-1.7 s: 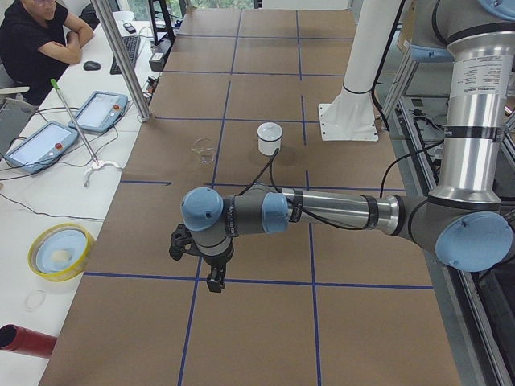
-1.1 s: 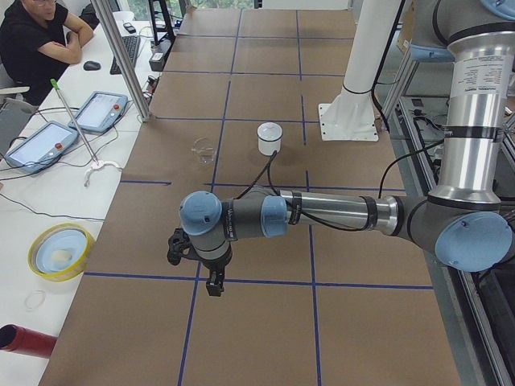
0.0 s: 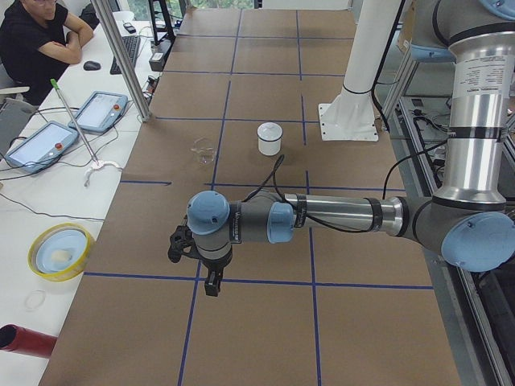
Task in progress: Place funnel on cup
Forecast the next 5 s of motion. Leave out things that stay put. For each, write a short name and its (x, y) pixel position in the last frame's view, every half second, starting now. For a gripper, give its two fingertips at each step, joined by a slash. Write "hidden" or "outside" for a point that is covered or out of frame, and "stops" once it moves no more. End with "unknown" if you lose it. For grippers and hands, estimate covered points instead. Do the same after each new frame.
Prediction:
robot's left gripper: (215, 286)/(222, 256) (211, 241)/(211, 215) (214, 185)/(208, 163) (236, 145)/(226, 129) (255, 130)/(241, 118) (271, 129)/(257, 120) (275, 131)/(260, 123) (275, 131)/(262, 124) (276, 130)/(265, 124) (271, 124)/(265, 121) (267, 133)/(261, 129)

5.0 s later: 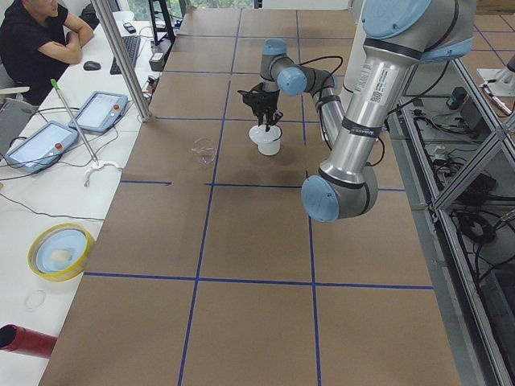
white round lid: (262, 134) (261, 148) (261, 162) (260, 171) stops
clear glass funnel: (204, 150) (204, 150) (204, 150) (204, 150) (204, 150) (204, 150) (204, 150) (204, 150) (204, 150) (206, 146) (210, 134)
robot's left gripper: (267, 133)/(261, 129) (268, 162)/(261, 159) (265, 168)/(259, 165) (271, 166)/(257, 159) (254, 158)/(236, 149) (222, 152)/(205, 138) (204, 144)/(189, 130) (202, 148)/(187, 135) (200, 147)/(186, 135) (192, 142)/(191, 141) (191, 128)/(190, 127)

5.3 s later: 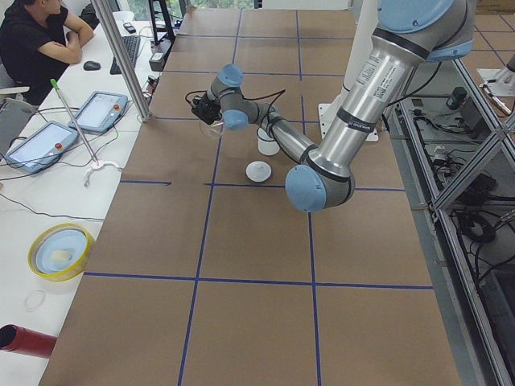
clear glass funnel: (212, 128) (232, 126) (251, 124) (268, 123) (272, 128) stops
robot's left gripper: (201, 120)/(201, 119) (228, 107)/(228, 107) (252, 112)/(251, 112) (257, 117)/(256, 117) (262, 123)/(262, 123) (263, 125)/(262, 124) (261, 125)/(261, 125) (260, 127)/(260, 127) (264, 126)/(255, 122) (241, 137)/(230, 127) (219, 204)/(215, 185)

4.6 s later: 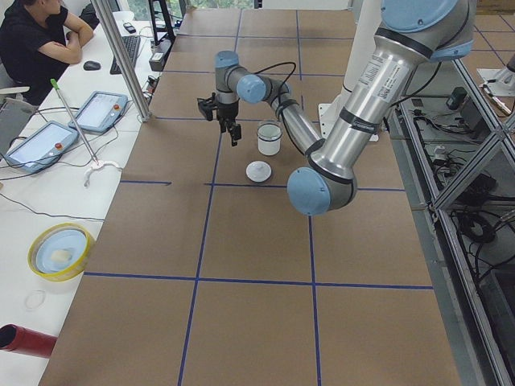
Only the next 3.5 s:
robot's left gripper: (236, 143)/(226, 131) (218, 217)/(216, 197) (215, 292)/(221, 263) (213, 310)/(220, 278) (212, 306)/(215, 274) (215, 301)/(217, 270) (216, 300)/(222, 269) (215, 298)/(221, 267)

